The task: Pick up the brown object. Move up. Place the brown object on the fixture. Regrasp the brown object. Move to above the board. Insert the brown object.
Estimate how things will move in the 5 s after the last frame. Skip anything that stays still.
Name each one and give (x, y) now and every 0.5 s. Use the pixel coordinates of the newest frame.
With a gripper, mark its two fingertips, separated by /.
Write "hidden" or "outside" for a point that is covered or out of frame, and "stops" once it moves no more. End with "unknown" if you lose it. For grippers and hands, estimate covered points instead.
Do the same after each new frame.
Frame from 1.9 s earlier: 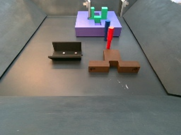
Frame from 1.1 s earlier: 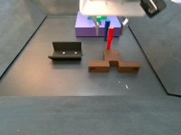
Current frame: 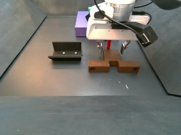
brown T-shaped block: (114, 63) (114, 63) (114, 63) (115, 63) (115, 63) (117, 60) (118, 56) (112, 51) (100, 44) (88, 35) (80, 35)
gripper: (101, 52)/(120, 53) (101, 55)/(120, 55) (101, 55)/(120, 55) (107, 55)/(115, 55) (106, 56)/(115, 56) (107, 56)/(115, 56) (108, 51)/(117, 51) (105, 44)/(114, 44) (94, 34)/(104, 35) (85, 23)/(95, 25) (75, 20)/(85, 21)

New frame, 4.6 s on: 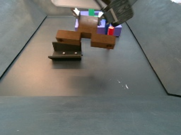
brown T-shaped block: (86, 34) (79, 35) (72, 37) (66, 40) (63, 44) (62, 47) stops
gripper: (83, 22)/(93, 23) (74, 20)/(84, 21) (65, 21)/(75, 22) (60, 26)/(70, 27) (56, 30)/(65, 31) (58, 33)/(67, 34) (52, 34)/(73, 35) (49, 30)/(71, 32) (48, 32)/(70, 34) (47, 32)/(69, 33) (49, 32)/(70, 32)

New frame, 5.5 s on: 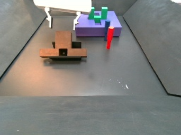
brown T-shaped block: (63, 47) (63, 47) (63, 47) (62, 47) (61, 47) (61, 47) (61, 47) (60, 46) (60, 46) (59, 45) (54, 29)
gripper: (51, 28)/(72, 30) (50, 31)/(71, 34) (51, 32)/(71, 35) (49, 35)/(70, 38) (50, 37)/(71, 39) (51, 38)/(71, 39) (51, 38)/(71, 39) (56, 38)/(65, 38) (55, 37)/(64, 37) (55, 37)/(64, 37) (53, 31)/(62, 32)

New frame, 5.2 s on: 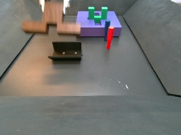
brown T-shaped block: (52, 21) hidden hidden hidden hidden hidden hidden hidden (99, 0) (99, 2) (99, 3)
gripper: (48, 12)/(59, 13) outside outside outside outside outside outside outside outside outside outside

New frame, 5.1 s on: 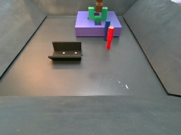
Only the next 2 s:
brown T-shaped block: (99, 3) (99, 6) (99, 9) (99, 12) (98, 14)
gripper: outside outside outside outside/(99, 1) (98, 2)/(98, 4)

